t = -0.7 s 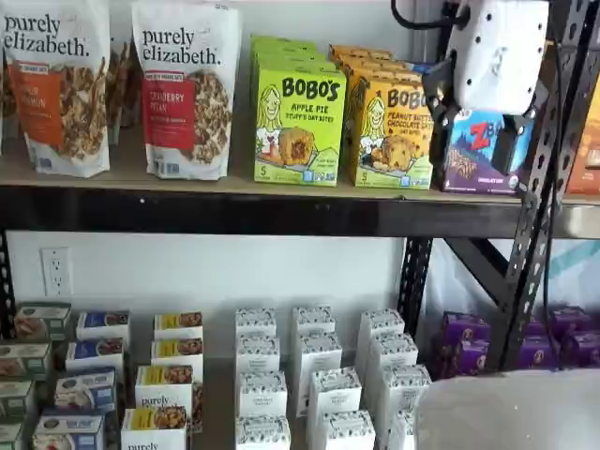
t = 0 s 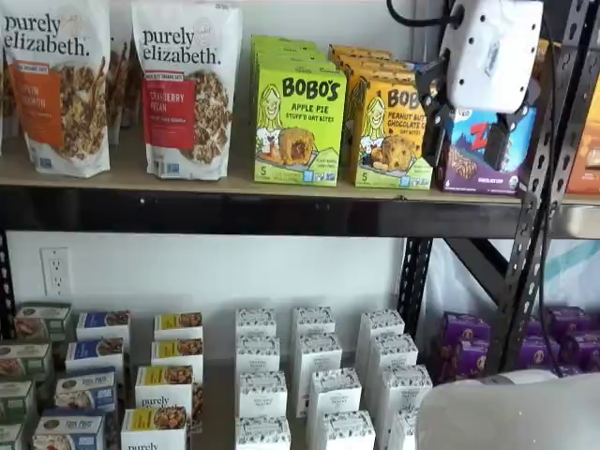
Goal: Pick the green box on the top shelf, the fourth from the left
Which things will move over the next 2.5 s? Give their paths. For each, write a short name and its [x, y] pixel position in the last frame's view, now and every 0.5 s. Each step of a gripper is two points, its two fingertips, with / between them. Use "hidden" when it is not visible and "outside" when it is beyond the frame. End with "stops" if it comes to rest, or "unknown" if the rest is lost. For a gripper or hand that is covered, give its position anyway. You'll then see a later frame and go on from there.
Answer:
white gripper with black fingers: [430, 165]/[495, 170] [416, 157]/[479, 158] [395, 147]/[457, 147] [373, 134]/[434, 135] [353, 119]/[411, 123] [340, 110]/[397, 115]

